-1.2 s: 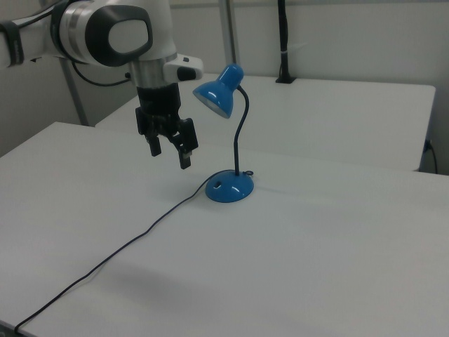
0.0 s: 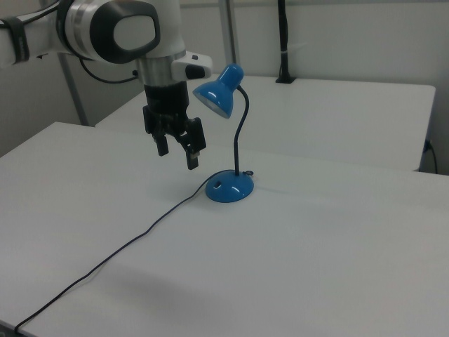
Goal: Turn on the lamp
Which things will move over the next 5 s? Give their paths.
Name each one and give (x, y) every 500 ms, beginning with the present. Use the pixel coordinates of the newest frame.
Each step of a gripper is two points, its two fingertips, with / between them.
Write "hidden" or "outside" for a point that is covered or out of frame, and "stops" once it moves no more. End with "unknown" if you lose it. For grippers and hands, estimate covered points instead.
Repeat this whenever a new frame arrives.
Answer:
gripper: (193, 167)/(166, 155) (196, 173)/(168, 161) (195, 173)/(169, 163) (192, 162)/(187, 160) (196, 155)/(195, 155) (202, 166)/(202, 166) (211, 173)/(211, 173) (214, 181)/(214, 181) (218, 178)/(218, 178) (220, 172)/(220, 172) (221, 176)/(221, 176)

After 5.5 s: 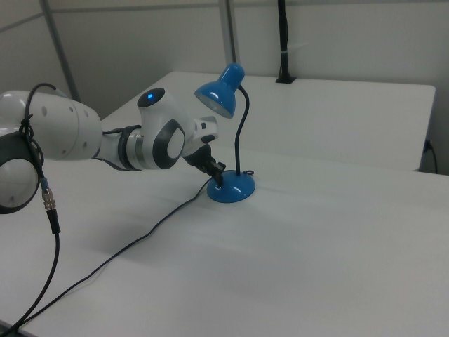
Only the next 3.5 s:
gripper: (221, 180)/(221, 180) (221, 180)/(221, 180) (221, 180)/(221, 180) (224, 181)/(223, 181) (225, 179)/(225, 179) (210, 175)/(210, 175) (180, 176)/(175, 173) (186, 180)/(160, 172)

